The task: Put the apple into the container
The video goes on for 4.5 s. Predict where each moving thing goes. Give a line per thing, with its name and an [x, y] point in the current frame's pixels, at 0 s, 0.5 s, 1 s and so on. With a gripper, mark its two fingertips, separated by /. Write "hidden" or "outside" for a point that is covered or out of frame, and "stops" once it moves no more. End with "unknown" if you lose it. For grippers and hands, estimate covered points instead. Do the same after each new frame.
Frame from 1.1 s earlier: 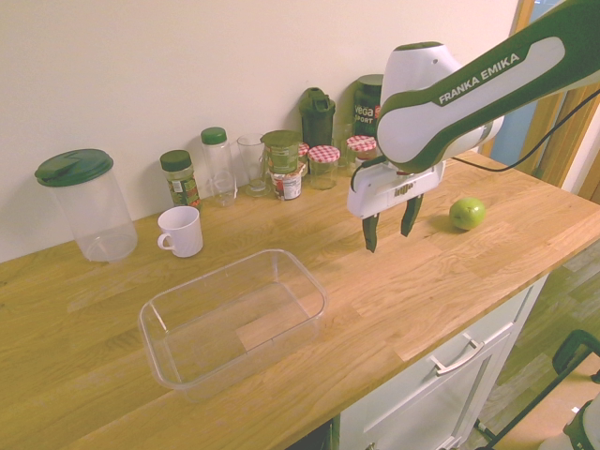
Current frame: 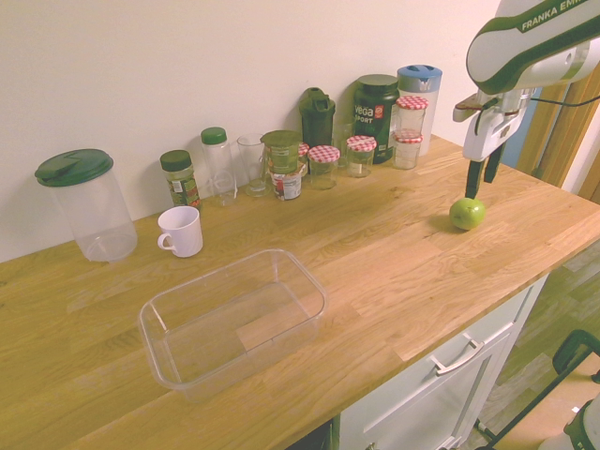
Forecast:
green apple: [467, 214] [467, 214] [467, 214] [467, 213] [443, 201] [330, 203] [246, 266] [230, 290] [237, 299] [246, 312]
robot gripper: [471, 199]/[488, 182] [467, 212]/[483, 195] [457, 223]/[474, 206] [453, 227]/[469, 211] [428, 217]/[446, 198] [311, 224]/[336, 198] [224, 293]/[253, 256] [212, 313]/[237, 279] [218, 319]/[244, 284] [224, 325]/[252, 290]

